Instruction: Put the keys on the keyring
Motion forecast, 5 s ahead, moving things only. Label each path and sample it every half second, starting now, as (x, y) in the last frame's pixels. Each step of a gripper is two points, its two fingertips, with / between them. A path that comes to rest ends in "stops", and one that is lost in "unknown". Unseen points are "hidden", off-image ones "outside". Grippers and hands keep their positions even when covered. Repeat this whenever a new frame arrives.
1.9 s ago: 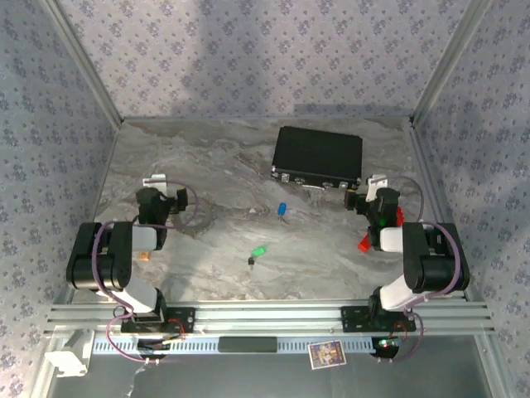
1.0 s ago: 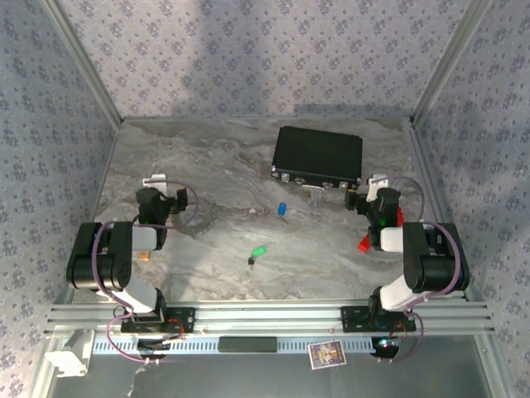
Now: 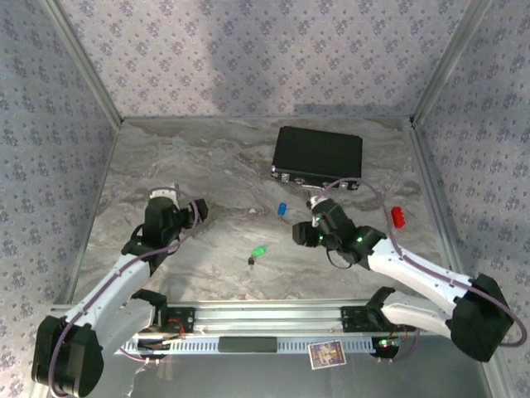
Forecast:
large metal keyring disc: (193, 216) (193, 216) (193, 216) (193, 216) (193, 216) (193, 216) hidden (202, 239) stops
robot's left gripper: (178, 207)/(201, 202) (179, 230)/(198, 221) (174, 237)/(191, 228) (177, 232)/(186, 228) (180, 232)/(183, 231) (188, 232)/(189, 232) (202, 257)/(203, 257) (188, 238)/(200, 233) (171, 239)/(178, 234) (179, 250)/(186, 245) (156, 250)/(164, 241)
robot's right gripper: (296, 230)/(308, 228) (263, 250)/(273, 249) (256, 247)/(265, 247) (258, 243)/(267, 243) (261, 242)/(270, 242) (265, 239)/(273, 239) (273, 236)/(281, 236) (278, 233)/(285, 233) (278, 233)/(286, 233) (246, 242)/(253, 239) (210, 257)/(216, 254)

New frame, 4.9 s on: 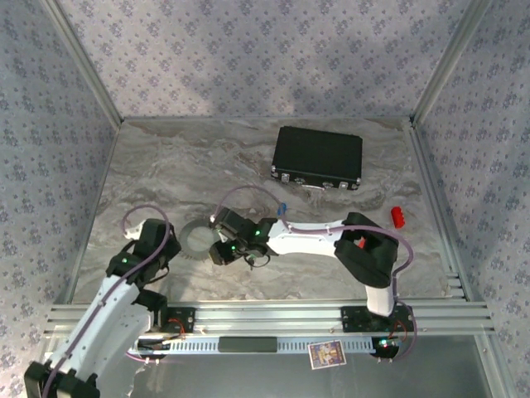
large metal keyring disc: (200, 239) (197, 240) (197, 240) (197, 239) (195, 238) (200, 240) (213, 251) (222, 257) (225, 258) stops
robot's left gripper: (163, 250)/(171, 243) (146, 251)/(154, 242) (146, 251)/(153, 242) (146, 251)/(153, 242) (146, 251)/(153, 242) (149, 236)/(160, 226) (171, 208)/(183, 209) (206, 218)/(206, 218) (219, 246)/(220, 251) (227, 251)/(227, 255) (224, 246)/(225, 253)
robot's right gripper: (215, 256)/(221, 252) (199, 257)/(206, 254) (199, 260)/(207, 255) (200, 259)/(206, 256) (201, 258)/(204, 256) (212, 251)/(213, 251) (218, 244)/(218, 244) (225, 247)/(225, 246) (231, 248)/(231, 248) (233, 251)/(233, 251) (234, 251)/(234, 251)

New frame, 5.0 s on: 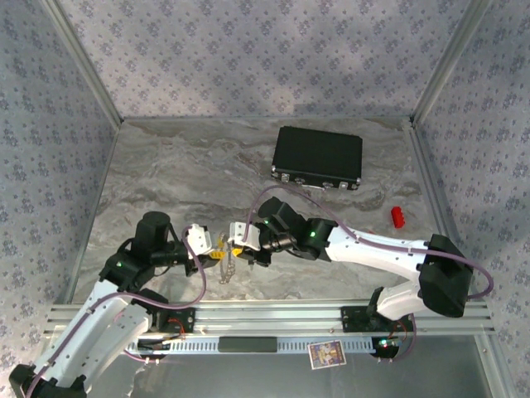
large metal keyring disc: (226, 260) (225, 264) (234, 263) (242, 260) (245, 258) (249, 259) (251, 259) (246, 253) (233, 243) (212, 229) (199, 224)
robot's left gripper: (224, 246)/(225, 253) (226, 249)/(227, 253) (229, 248)/(229, 248) (243, 246)/(243, 246) (245, 244)/(245, 244) (245, 246)/(245, 246) (244, 247)/(244, 247) (244, 247)/(244, 247) (232, 234)/(232, 234) (194, 215)/(194, 215) (187, 213)/(187, 213)
robot's right gripper: (234, 251)/(234, 251) (231, 253)/(231, 253) (232, 253)/(234, 240) (269, 235)/(274, 223) (257, 251)/(258, 241) (249, 248)/(250, 243) (247, 247)/(247, 246) (247, 249)/(247, 246) (272, 229)/(278, 225) (260, 256)/(269, 253) (253, 257)/(262, 255)

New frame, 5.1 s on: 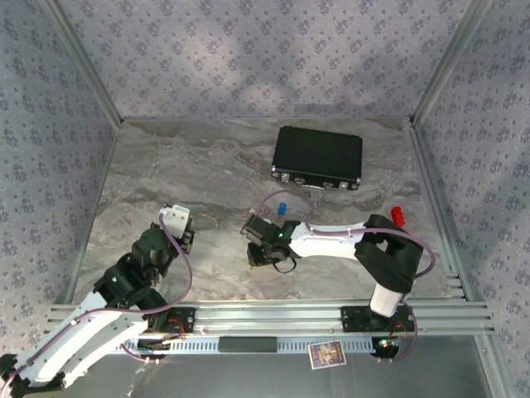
large metal keyring disc: (199, 224) (199, 224) (200, 226) (202, 226) (202, 226) (201, 226) (201, 226) (229, 238) (234, 251) (240, 248) (243, 247)
key with green tag: (256, 255) (256, 255) (255, 256) (254, 257) (253, 257) (253, 257) (255, 260) (276, 265) stops
robot's left gripper: (187, 213)/(187, 213) (188, 213)/(188, 213) (189, 214)/(189, 214) (191, 215)/(191, 215) (191, 215)/(191, 215) (190, 214)/(190, 214) (191, 215)/(191, 215) (221, 226)/(221, 226) (233, 234)/(233, 234) stops
robot's right gripper: (254, 258)/(262, 257) (251, 257)/(256, 256) (252, 255)/(252, 255) (253, 252)/(261, 250) (244, 254)/(253, 252) (248, 259)/(254, 256) (257, 256)/(257, 256) (284, 267)/(285, 267) (280, 270)/(284, 267) stops

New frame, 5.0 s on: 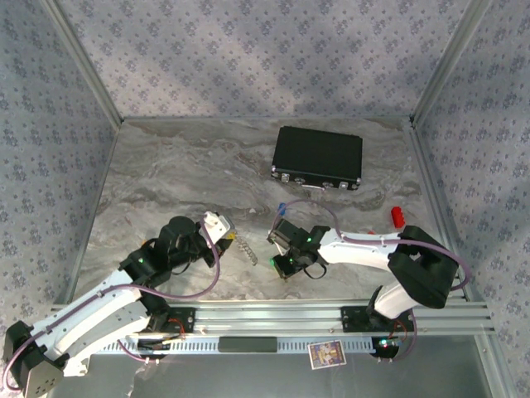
large metal keyring disc: (243, 247) (243, 248) (246, 249) (247, 252) (251, 255) (252, 257) stops
key with green tag: (276, 266) (276, 264) (274, 250) hidden hidden hidden hidden hidden hidden hidden hidden
robot's left gripper: (233, 235)/(233, 235) (233, 235)/(233, 235) (238, 237)/(238, 237) (243, 241)/(243, 241) (246, 242)/(246, 242) stops
robot's right gripper: (280, 269)/(283, 268) (280, 266)/(281, 266) (278, 241)/(278, 241) (267, 233)/(267, 233) (259, 238)/(259, 237) (255, 240)/(255, 240) (254, 240)/(254, 240) (253, 237)/(253, 237) (254, 240)/(254, 240) stops

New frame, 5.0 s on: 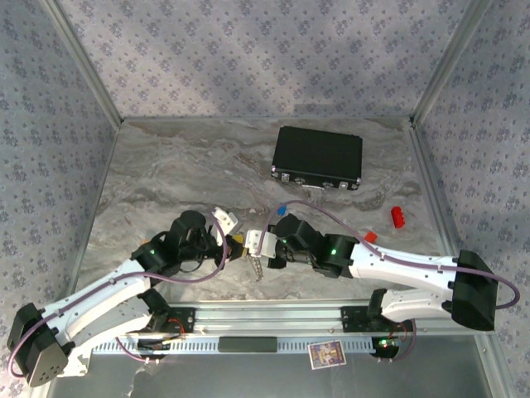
robot's left gripper: (248, 244)/(248, 244) (250, 243)/(250, 243) (256, 249)/(256, 249) (258, 250)/(258, 250) (258, 251)/(258, 251) (253, 250)/(254, 256) (254, 251)/(255, 257) stops
robot's right gripper: (253, 244)/(254, 244) (254, 254)/(255, 244) (273, 247)/(275, 236) (262, 255)/(263, 248) (261, 252)/(261, 251) (262, 251)/(262, 251) (261, 252)/(261, 252) (265, 257)/(265, 245) (261, 254)/(261, 249) (261, 254)/(261, 253) (259, 257)/(259, 249)

